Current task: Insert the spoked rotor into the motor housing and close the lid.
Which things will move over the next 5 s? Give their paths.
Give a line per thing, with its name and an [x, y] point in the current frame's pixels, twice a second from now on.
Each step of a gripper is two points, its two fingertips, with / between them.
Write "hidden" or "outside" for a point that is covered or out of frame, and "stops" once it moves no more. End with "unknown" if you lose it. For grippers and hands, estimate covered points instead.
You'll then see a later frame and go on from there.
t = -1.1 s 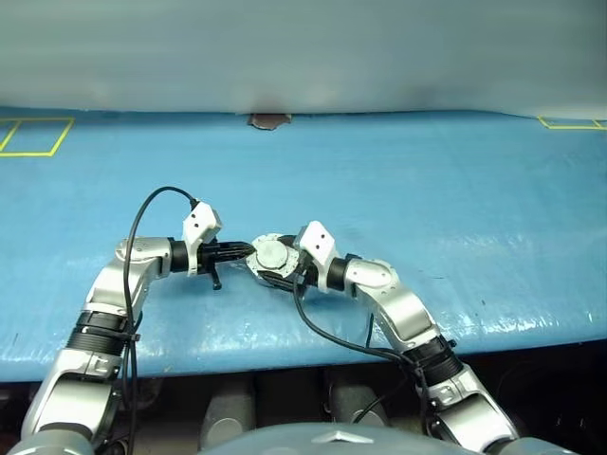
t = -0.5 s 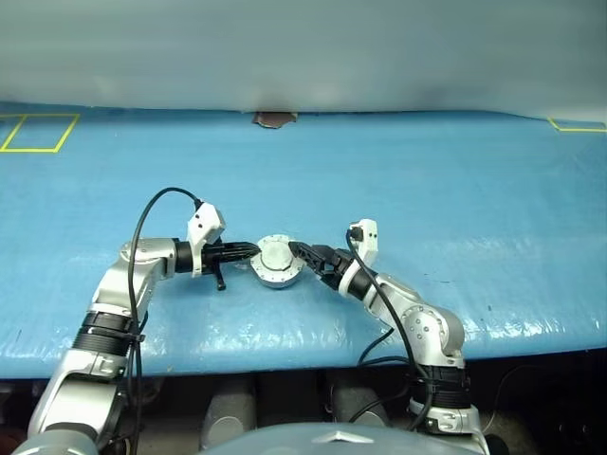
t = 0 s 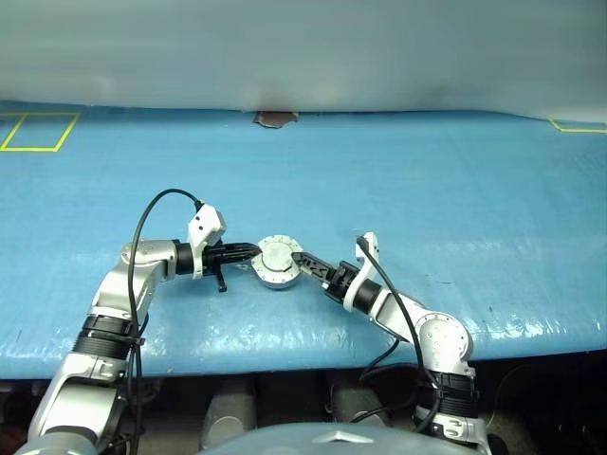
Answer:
round silver motor housing: [278, 262] [277, 260] [276, 258] [286, 248] [290, 217] [282, 201] [268, 207] [259, 211] [253, 209] [195, 209] [153, 211]
round silver lid: [277, 257] [275, 256] [274, 255] [285, 243] [290, 213] [282, 198] [268, 204] [259, 208] [253, 207] [194, 206] [153, 206]
left gripper: [262, 250]/[259, 249] [260, 250]/[257, 249] [258, 249]/[255, 248] [251, 227]/[247, 230] [256, 218]/[251, 224] [260, 210]/[256, 220] [268, 199]/[263, 215] [269, 195]/[263, 213] [260, 193]/[255, 212] [195, 192]/[195, 209] [151, 188]/[153, 205]
right gripper: [291, 254]/[296, 265] [290, 256]/[295, 266] [290, 257]/[294, 267] [302, 247]/[305, 257] [308, 218]/[311, 229] [302, 203]/[304, 216] [289, 208]/[293, 221] [292, 203]/[296, 217] [308, 190]/[310, 204] [327, 188]/[328, 202] [337, 188]/[338, 203]

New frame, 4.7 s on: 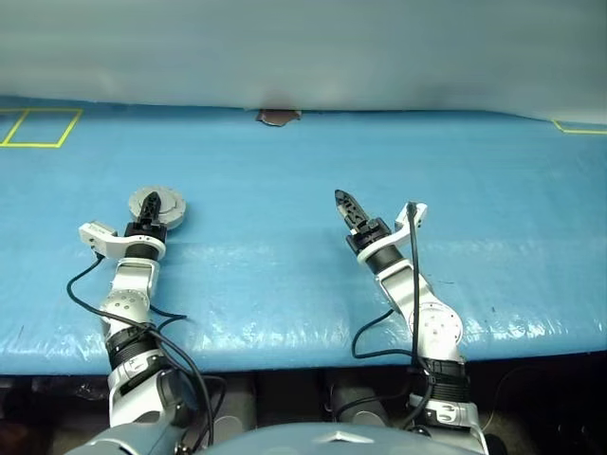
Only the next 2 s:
left gripper: [155, 191]/[156, 208] [148, 186]/[151, 203] [114, 154]/[118, 167] [226, 222]/[214, 204] [271, 250]/[252, 220]
right gripper: [336, 190]/[337, 204] [338, 188]/[339, 202] [322, 196]/[341, 201] [328, 230]/[354, 213] [332, 243]/[359, 217]

